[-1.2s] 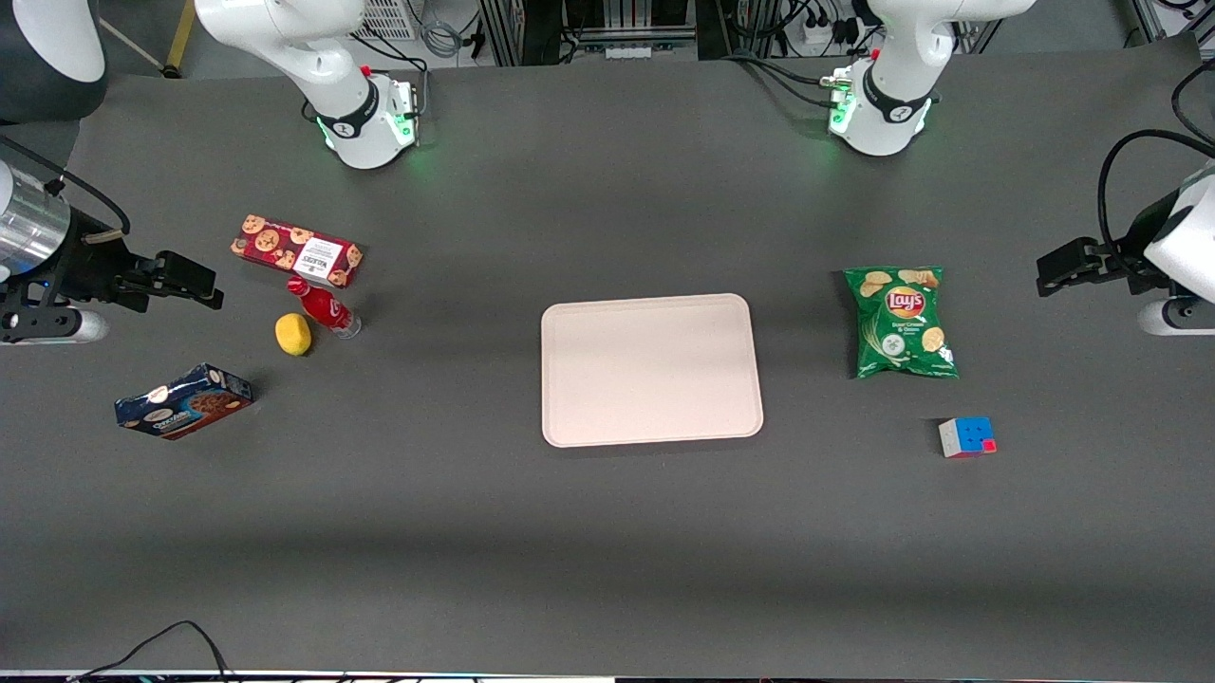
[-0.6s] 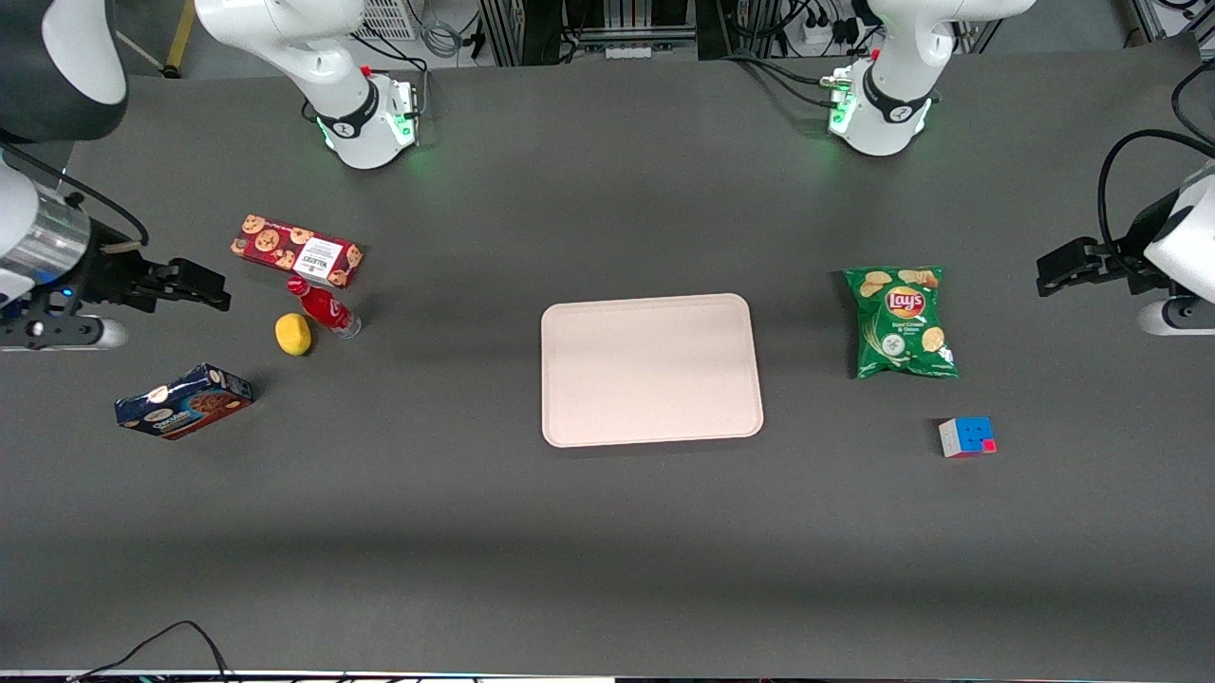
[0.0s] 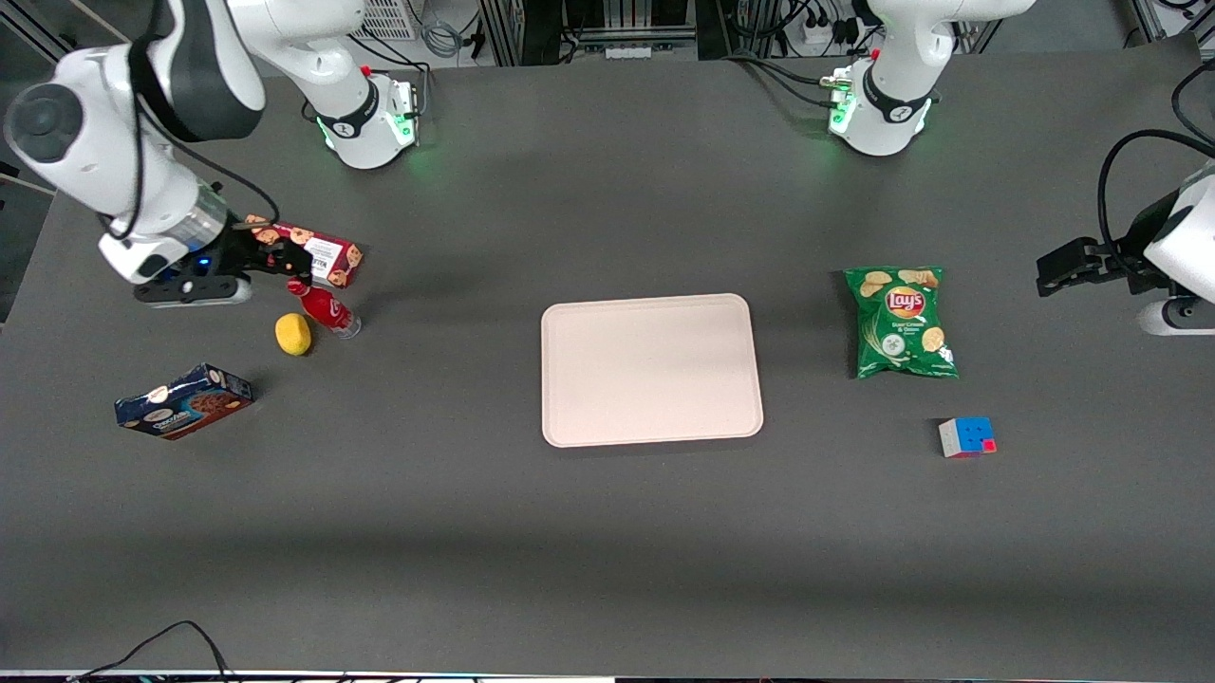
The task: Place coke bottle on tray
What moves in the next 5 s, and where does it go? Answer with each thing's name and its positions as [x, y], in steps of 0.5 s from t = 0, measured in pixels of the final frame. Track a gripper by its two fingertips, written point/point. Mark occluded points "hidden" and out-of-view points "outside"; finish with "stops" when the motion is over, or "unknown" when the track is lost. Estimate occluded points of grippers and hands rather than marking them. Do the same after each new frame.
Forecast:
red coke bottle: [326, 309] [326, 309] [326, 309] [326, 309] [326, 309] [326, 309] [326, 309] [317, 306] [295, 288] [354, 286] [480, 321]
gripper: [252, 285]/[309, 281] [275, 282]/[327, 277] [272, 287]/[324, 281] [275, 291]/[326, 286] [279, 295]/[325, 290] [286, 296]/[322, 291] [297, 296]/[314, 294] [290, 293]/[308, 290] [250, 267]/[272, 263] [299, 251]/[324, 247] [467, 293]/[491, 293]

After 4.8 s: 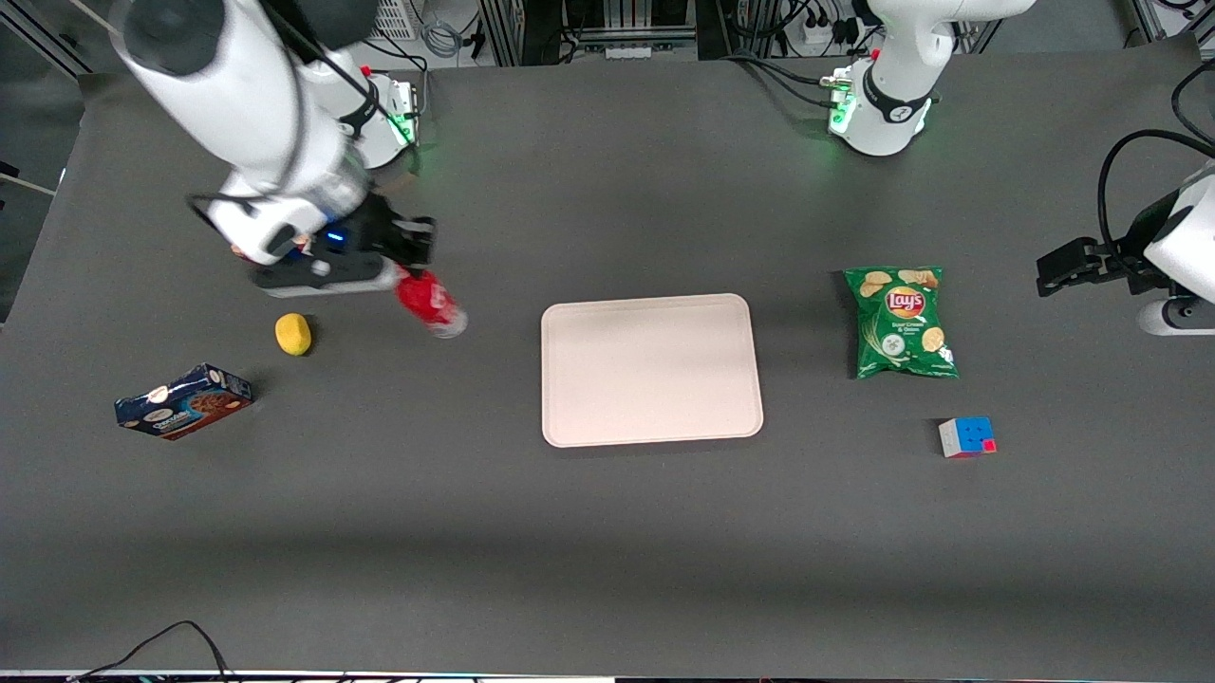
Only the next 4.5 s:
red coke bottle: [429, 300] [549, 350] [559, 362] [568, 374] stops
gripper: [393, 274]/[417, 271] [530, 330]/[552, 331] [572, 364]/[592, 366] [572, 368]/[591, 370] [564, 363]/[583, 365] [559, 362]/[579, 364] [554, 363]/[582, 366] [516, 364]/[577, 370] [335, 371]/[404, 372] [192, 308]/[260, 306]

